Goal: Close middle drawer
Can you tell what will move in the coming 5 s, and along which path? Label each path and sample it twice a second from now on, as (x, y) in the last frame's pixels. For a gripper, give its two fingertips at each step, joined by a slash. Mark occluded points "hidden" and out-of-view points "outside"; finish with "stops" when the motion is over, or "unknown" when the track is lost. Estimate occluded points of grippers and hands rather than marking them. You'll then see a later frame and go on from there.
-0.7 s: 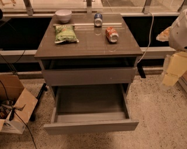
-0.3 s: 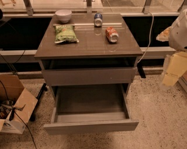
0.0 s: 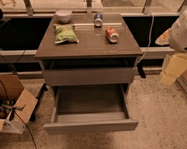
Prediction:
robot gripper: (156, 42)/(162, 87) (149, 62)/(152, 80) (144, 73)/(146, 80) (142, 79)/(144, 82) (140, 87)/(141, 91) (136, 100)/(138, 103) (135, 108)/(137, 111) (134, 112)/(135, 115) (130, 116)/(131, 119) (125, 118)/(126, 121) (123, 120)/(124, 123)

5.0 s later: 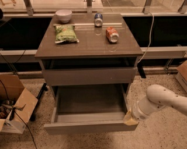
gray wooden drawer: (91, 107) (91, 107) (91, 107) (91, 106) (91, 103) (90, 98) (90, 94) (90, 93) (90, 89) (90, 89) (90, 87)
robot gripper: (123, 120)/(124, 123) (123, 122)/(124, 125) (122, 126)/(123, 128) (120, 127)/(121, 129) (117, 123)/(119, 126) (115, 119)/(116, 122) (113, 118)/(115, 120) (112, 114)/(114, 116) (112, 110)/(113, 112) (110, 105)/(111, 107) (109, 101)/(110, 103)

